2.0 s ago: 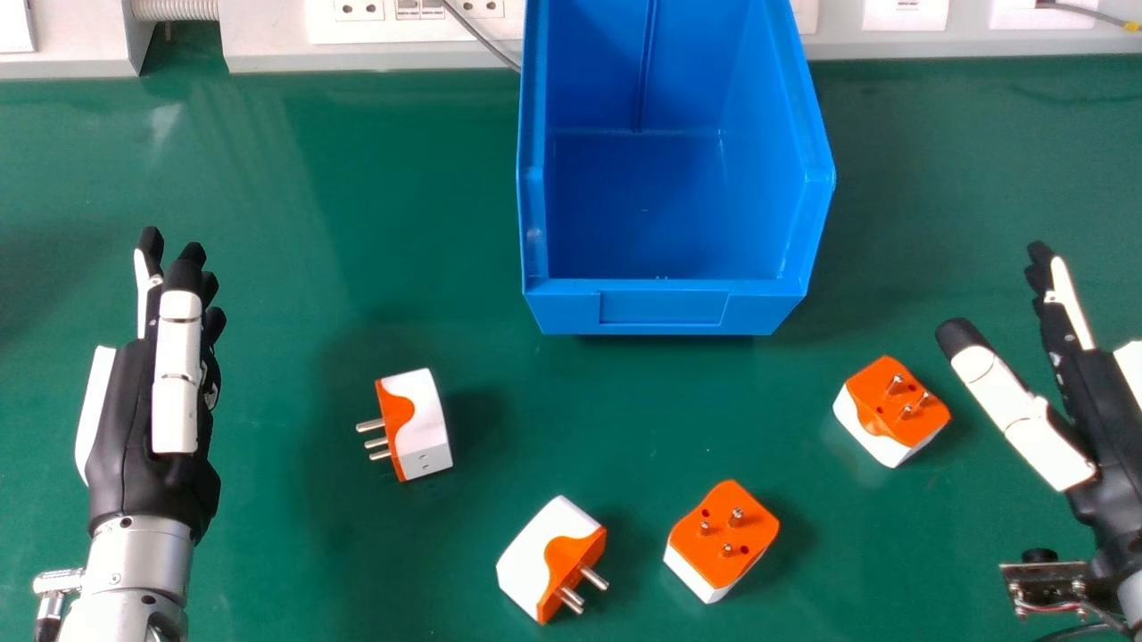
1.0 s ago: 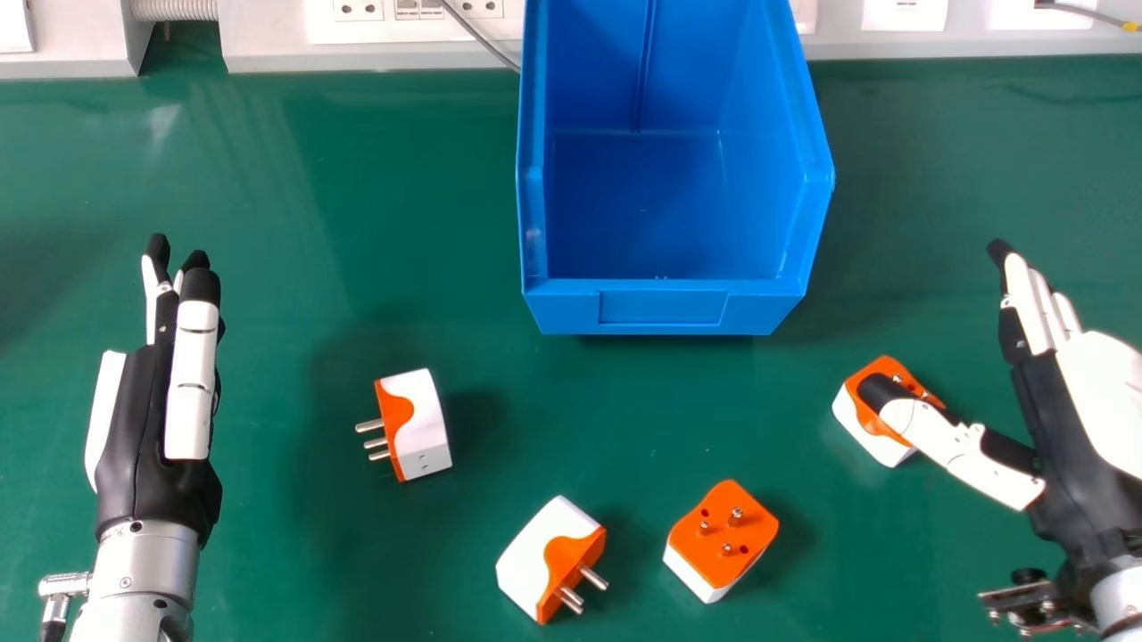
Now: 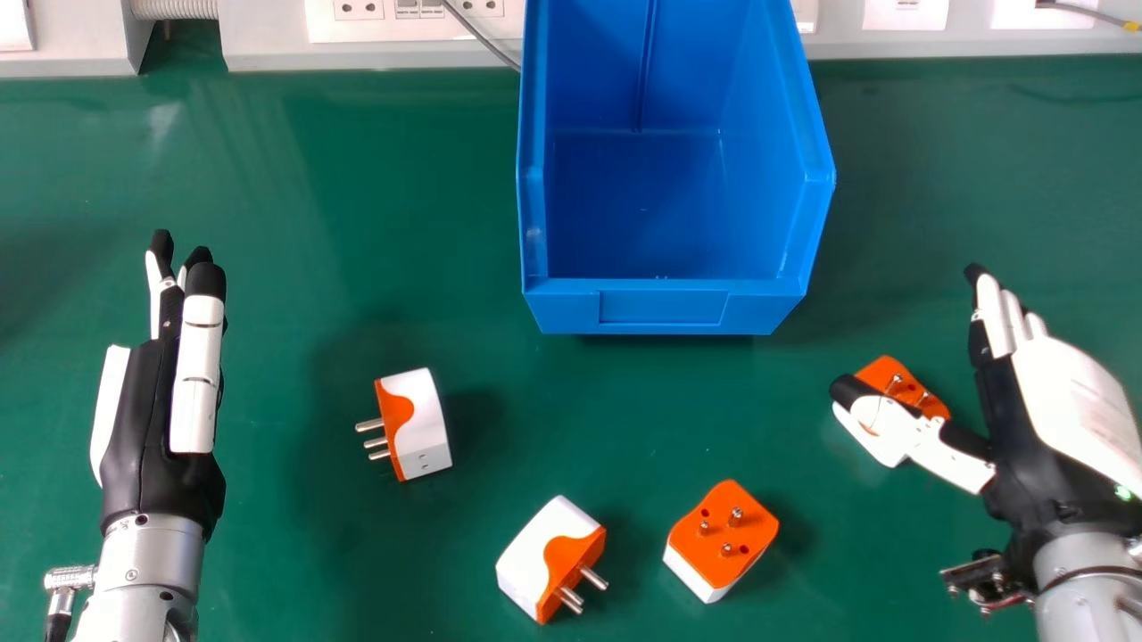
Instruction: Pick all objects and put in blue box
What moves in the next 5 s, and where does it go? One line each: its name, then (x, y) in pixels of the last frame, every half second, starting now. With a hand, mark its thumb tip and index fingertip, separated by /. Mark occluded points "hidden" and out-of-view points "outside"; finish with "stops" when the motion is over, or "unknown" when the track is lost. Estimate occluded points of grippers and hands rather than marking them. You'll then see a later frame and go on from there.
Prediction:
white and orange plug adapter: (890, 410) (890, 410) (890, 410) (890, 410) (890, 410) (890, 410) (890, 410) (897, 410) (903, 414) (908, 417) (923, 419)
left robot hand: (207, 269)/(162, 235) (207, 273)/(164, 241) (205, 271)/(159, 239) (206, 272)/(160, 239) (207, 274)/(162, 239) (203, 275)/(159, 239) (205, 271)/(164, 237) (189, 268)/(150, 235) (184, 264)/(145, 233) (178, 261)/(140, 231) (174, 257)/(135, 228)
right robot hand: (839, 387)/(973, 269) (816, 421)/(937, 316) (814, 432)/(928, 333) (818, 436)/(926, 336) (823, 440)/(924, 338) (830, 444)/(924, 339) (830, 448)/(906, 319) (833, 446)/(887, 312) (840, 445)/(890, 331) (846, 444)/(894, 349) (862, 442)/(909, 361)

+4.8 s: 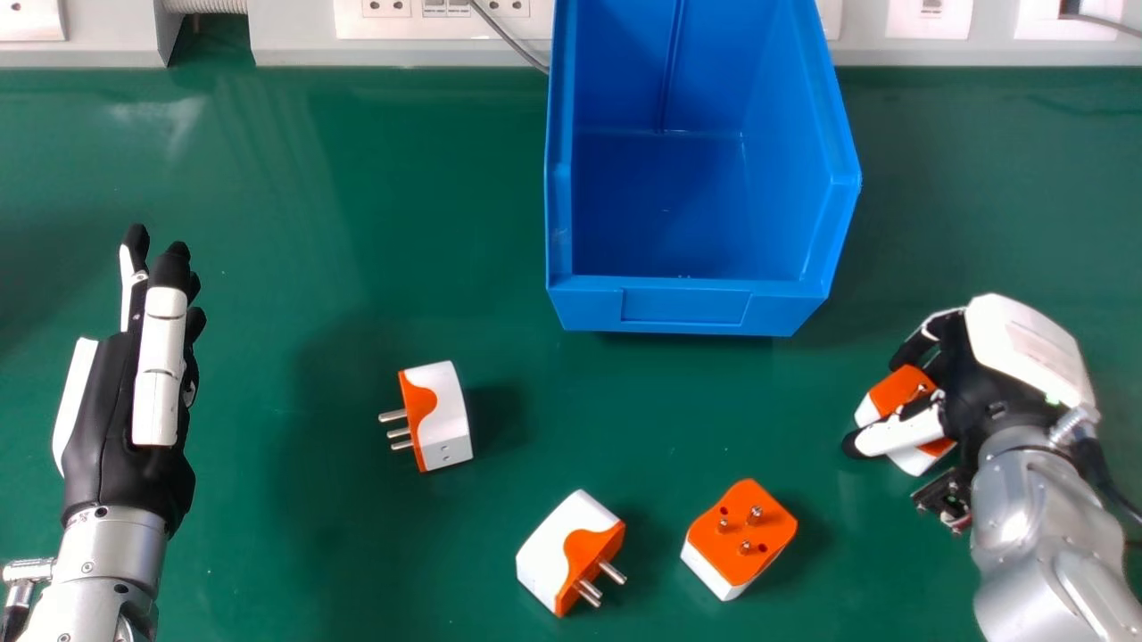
white and orange plug adapter: (912, 419) (941, 419) (954, 420) (944, 422) (936, 390) (913, 362) (816, 363) (718, 308) (688, 231) (687, 175) (685, 120)
left robot hand: (175, 259)/(137, 230) (174, 254)/(131, 224) (175, 251)/(126, 220) (181, 251)/(125, 216) (186, 252)/(125, 217) (190, 252)/(126, 217) (195, 250)/(130, 214) (201, 249)/(133, 212) (206, 247)/(134, 209) stops
right robot hand: (849, 444)/(896, 360) (881, 438)/(928, 362) (896, 436)/(944, 365) (887, 437)/(937, 367) (875, 404)/(928, 333) (850, 376)/(904, 301) (759, 382)/(805, 296) (665, 339)/(703, 239) (635, 264)/(672, 164) (634, 205)/(669, 114) (634, 146)/(666, 63)

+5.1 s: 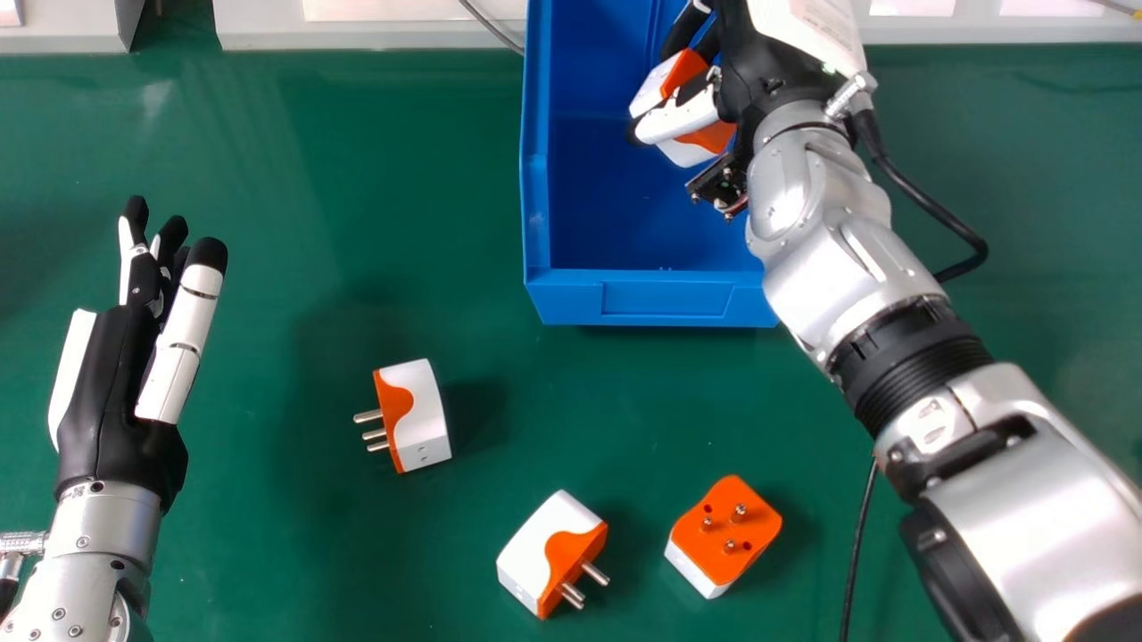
white and orange plug adapter: (685, 109) (681, 131) (656, 184) (639, 208) (637, 210) (637, 212) (636, 218) stops
left robot hand: (211, 244)/(136, 202) (220, 249)/(143, 207) (231, 260)/(146, 220) (242, 256)/(158, 219) (247, 252)/(165, 213) (248, 259)/(170, 220) (236, 251)/(161, 214) (229, 254)/(155, 219) (232, 269)/(153, 226) (236, 277)/(153, 228) (237, 277)/(151, 228)
right robot hand: (633, 134)/(666, 53) (631, 155)/(663, 73) (614, 172)/(642, 95) (577, 135)/(667, 24) (539, 68)/(663, 1) (573, 110)/(680, 8) (612, 275)/(705, 49) (652, 431)/(741, 168) (665, 521)/(746, 290) (670, 557)/(736, 351) (679, 582)/(735, 392)

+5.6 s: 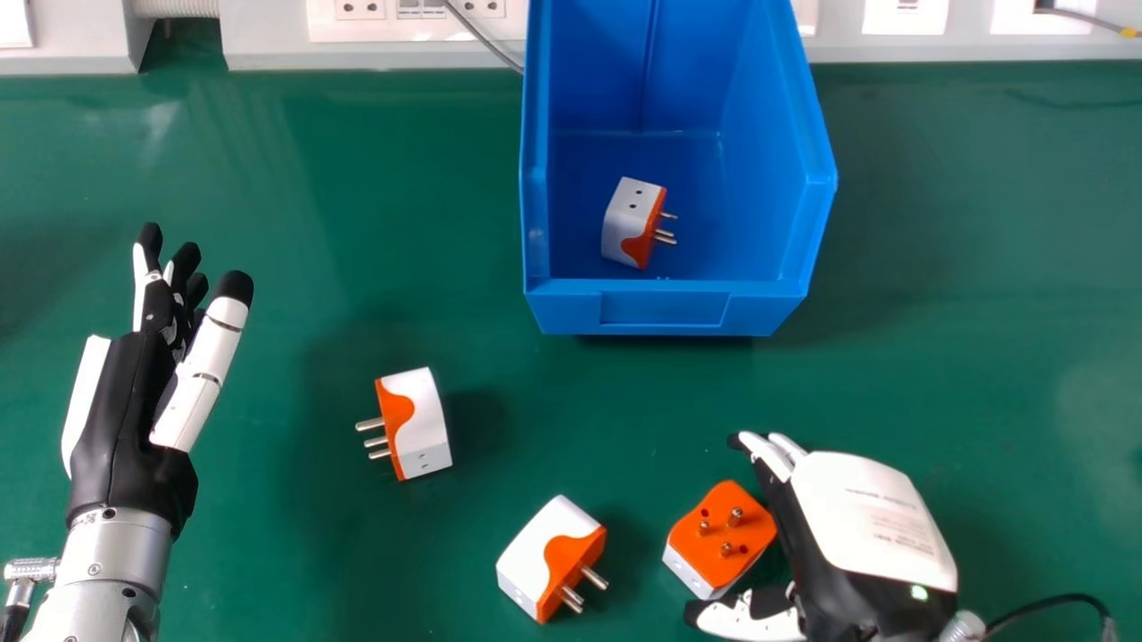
white and orange plug adapter: (635, 221) (635, 221) (635, 221) (631, 224) (627, 226) (615, 228) (605, 228) (603, 228) (603, 228) (603, 228) (616, 221)
white and orange plug adapter: (721, 540) (721, 540) (721, 540) (717, 539) (713, 537) (701, 533) (691, 532) (691, 533) (680, 535) (678, 539) (696, 508)
left robot hand: (237, 278)/(150, 228) (234, 278)/(148, 230) (230, 276)/(150, 232) (229, 268)/(147, 223) (227, 259)/(143, 214) stops
right robot hand: (691, 612)/(733, 440) (689, 608)/(728, 440) (689, 605)/(724, 446) (695, 616)/(719, 447) (702, 627)/(713, 449) (694, 625)/(695, 437) (684, 623)/(656, 438) (683, 619)/(642, 470) (683, 612)/(646, 496) (685, 606)/(658, 494) (694, 572)/(682, 462)

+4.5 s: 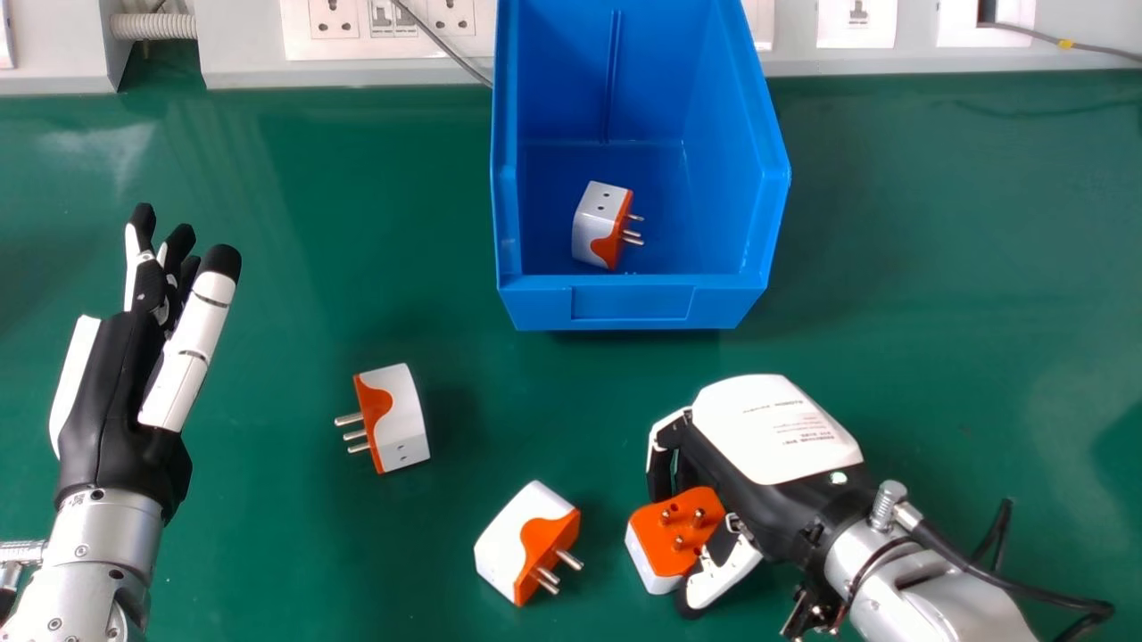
white and orange plug adapter: (603, 228) (616, 221) (621, 221) (621, 221) (621, 221) (621, 221) (621, 221) (625, 214) (633, 211) (647, 214) (649, 214)
white and orange plug adapter: (678, 539) (696, 508) (703, 487) (703, 483) (689, 460) (680, 385) (666, 239) (647, 161) (643, 122) (662, 141) (668, 137)
right robot hand: (685, 606)/(658, 494) (694, 572)/(682, 462) (691, 542)/(694, 439) (678, 537)/(705, 439) (658, 508)/(698, 403) (648, 435)/(689, 328) (630, 294)/(676, 184) (613, 207)/(663, 108) (610, 163)/(661, 72) (628, 182)/(675, 95) (632, 176)/(681, 82)

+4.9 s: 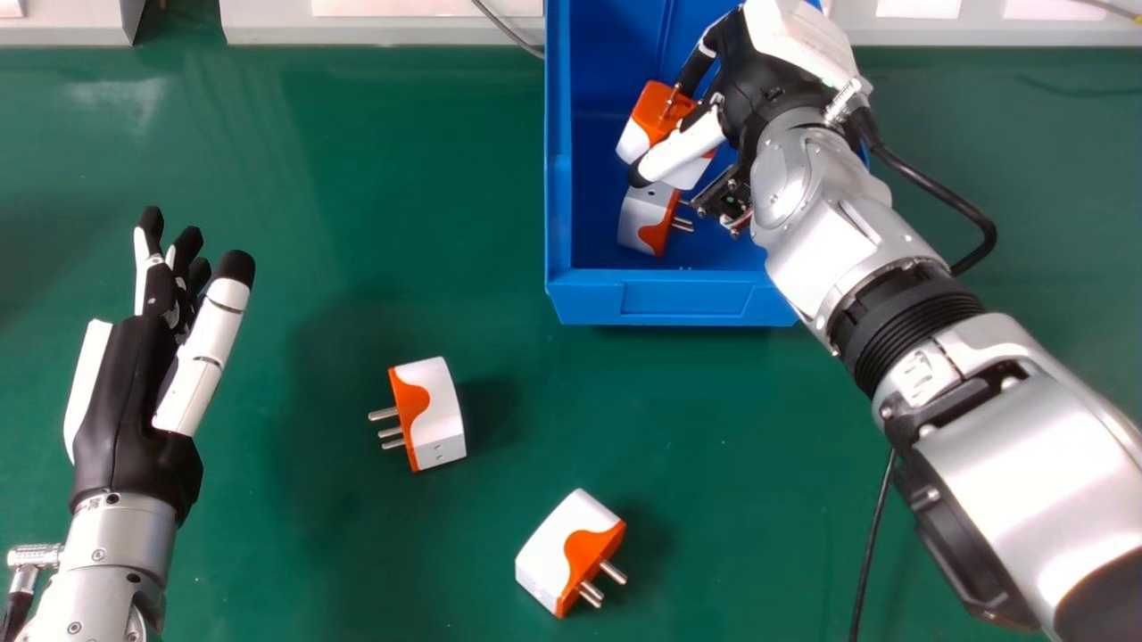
white and orange plug adapter: (669, 136) (664, 142) (644, 136) (632, 130) (631, 132) (630, 136) stops
left robot hand: (237, 257)/(152, 212) (246, 252)/(159, 210) (251, 249)/(166, 209) (253, 247)/(169, 208) (254, 245)/(169, 206) (255, 243)/(169, 203) (252, 261)/(167, 222) (249, 272)/(165, 233) (247, 270)/(162, 232) (248, 268)/(163, 229) (251, 265)/(168, 225)
right robot hand: (635, 177)/(680, 89) (619, 171)/(684, 55) (606, 159)/(698, 25) (607, 131)/(713, 6) (629, 176)/(736, 0) (660, 273)/(767, 0) (655, 462)/(686, 198) (647, 580)/(620, 332) (636, 588)/(576, 367) (638, 605)/(548, 408) (647, 628)/(531, 453)

